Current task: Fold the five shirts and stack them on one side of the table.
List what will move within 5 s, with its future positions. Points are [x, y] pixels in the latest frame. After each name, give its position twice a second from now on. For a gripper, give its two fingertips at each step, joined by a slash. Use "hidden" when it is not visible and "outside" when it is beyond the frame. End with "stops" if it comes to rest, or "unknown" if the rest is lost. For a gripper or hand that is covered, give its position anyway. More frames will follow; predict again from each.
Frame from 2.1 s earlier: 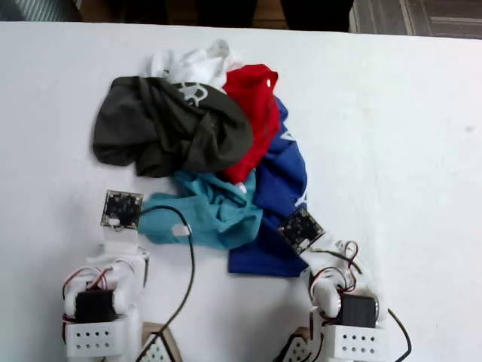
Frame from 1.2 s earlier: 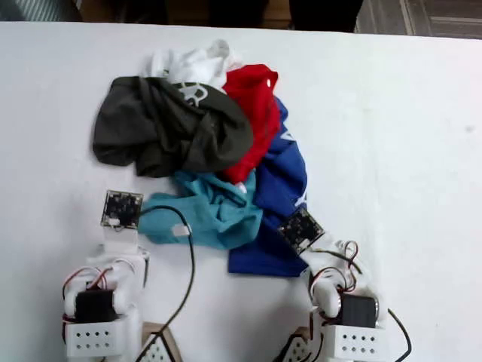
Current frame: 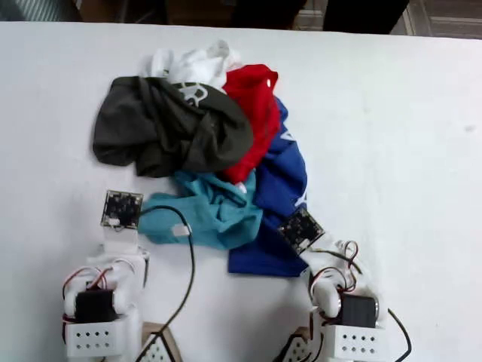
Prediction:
left gripper: [122, 243]/[130, 243] [122, 243]/[130, 243] [122, 243]/[130, 243] [122, 243]/[130, 243] [123, 243]/[130, 243] [140, 219]/[147, 220] [161, 190]/[168, 192] [192, 188]/[199, 190] [205, 193]/[212, 195] [205, 196]/[212, 197] [206, 203]/[212, 204]
right gripper: [316, 263]/[322, 258] [316, 263]/[322, 258] [316, 263]/[322, 258] [315, 232]/[322, 229] [306, 223]/[314, 221] [307, 236]/[314, 233] [310, 252]/[318, 250] stops

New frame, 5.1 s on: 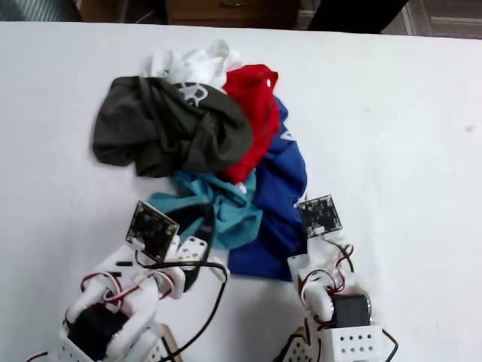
left gripper: [206, 204]/[212, 206] [208, 204]/[214, 205] [204, 201]/[211, 203] [190, 196]/[197, 198] [184, 194]/[190, 197] [155, 205]/[161, 207] [136, 204]/[144, 206] [159, 160]/[169, 162] [171, 144]/[186, 148] [180, 137]/[204, 145] [191, 134]/[211, 142]
right gripper: [310, 252]/[318, 250] [310, 252]/[318, 250] [310, 252]/[318, 250] [310, 252]/[318, 250] [310, 252]/[318, 250] [310, 252]/[318, 250] [310, 250]/[318, 248] [310, 242]/[318, 240] [327, 216]/[342, 213] [344, 189]/[362, 185] [350, 191]/[364, 186]

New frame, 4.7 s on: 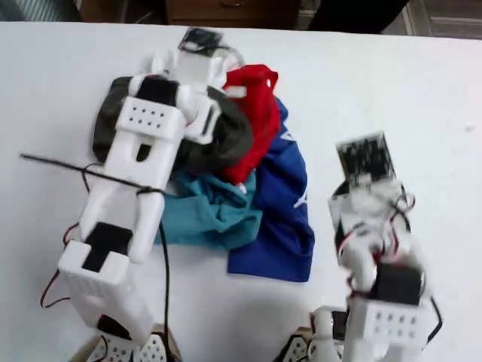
dark olive shirt: [171, 126] [170, 128] [157, 128] [59, 121] [26, 153] [22, 155] [18, 157] stops
red shirt: [247, 121] [246, 121] [238, 120] [122, 124] [45, 184] [41, 187] [38, 190] stops
white shirt: [173, 94] [173, 94] [173, 94] [169, 95] [166, 97] [166, 97] [166, 97] [163, 97] [132, 103] [47, 128] [39, 155]
left gripper: [185, 131]/[212, 142] [195, 137]/[210, 143] [188, 136]/[195, 139] [26, 104]/[34, 101] outside outside [117, 98]/[163, 90] [124, 110]/[160, 102] [117, 121]/[126, 119] outside outside
right gripper: [349, 181]/[364, 176] [350, 197]/[364, 193] [351, 204]/[364, 199] [352, 198]/[365, 193] [352, 197]/[365, 192] [352, 198]/[365, 194] [352, 199]/[365, 195] [351, 204]/[364, 199] [350, 205]/[364, 200] [349, 208]/[362, 204] [357, 208]/[370, 206]

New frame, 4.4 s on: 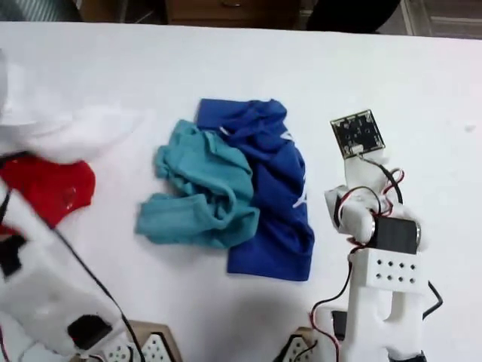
white shirt: [49, 122] [41, 149] [32, 176] [24, 204] [24, 204] [24, 204] [24, 204] stops
teal shirt: [203, 192] [203, 192] [203, 192] [203, 192] [202, 192] [177, 184] [127, 169] [85, 161] [44, 153] [19, 148] [19, 148]
left gripper: outside outside outside [79, 97]/[132, 87] [186, 157]/[209, 171] [135, 157]/[143, 158] [53, 134]/[60, 130] outside outside outside outside
right gripper: [347, 208]/[361, 204] [355, 208]/[369, 205] [363, 209]/[377, 207] [371, 209]/[385, 209] [377, 210]/[391, 210] [376, 209]/[390, 210] [371, 208]/[385, 208] [362, 206]/[376, 205] [352, 205]/[367, 201] [329, 190]/[344, 185] [286, 155]/[302, 149]

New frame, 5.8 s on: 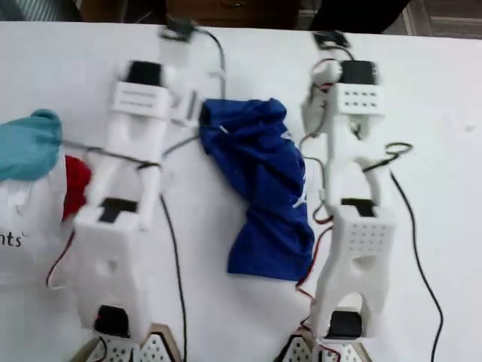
royal blue shirt: [266, 187] [266, 187] [266, 187] [266, 186] [266, 186] [265, 184] [265, 184] [265, 184] [239, 181] [196, 176] [154, 170]
left gripper: [175, 121]/[210, 124] [199, 123]/[233, 127] [200, 125]/[229, 130] [196, 126]/[218, 132] [201, 132]/[210, 134] [205, 130]/[212, 126] [203, 115]/[230, 100] [213, 123]/[227, 115] [178, 112]/[185, 109] [112, 89]/[120, 86] [47, 65]/[54, 62]
right gripper: [315, 128]/[334, 126] [330, 156]/[351, 154] [333, 163]/[353, 161] [332, 164]/[352, 163] [324, 167]/[343, 165] [322, 167]/[342, 165] [322, 167]/[342, 165] [322, 167]/[342, 165] [317, 164]/[337, 162] [308, 159]/[328, 156] [300, 154]/[319, 150]

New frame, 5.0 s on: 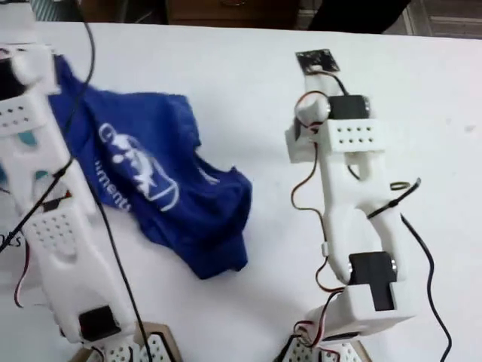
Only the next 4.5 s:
royal blue shirt: [154, 170] [155, 178] [157, 185] [158, 187] [174, 189] [214, 186] [246, 209] [247, 211] [237, 212] [225, 212]
left gripper: [47, 65]/[54, 62] [41, 120]/[49, 120] [36, 165]/[43, 167] [36, 167]/[44, 169] [66, 158]/[74, 160] [131, 147]/[139, 151] [148, 195]/[155, 198] [141, 201]/[149, 205] [125, 201]/[132, 205] [104, 210]/[111, 214]
right gripper: [300, 154]/[319, 150] [243, 150]/[262, 143] [193, 149]/[210, 141] [180, 162]/[190, 156] [215, 155]/[223, 152] [291, 136]/[298, 134] [323, 221]/[333, 218] [319, 203]/[337, 197] [261, 146]/[282, 138] [246, 139]/[265, 133]

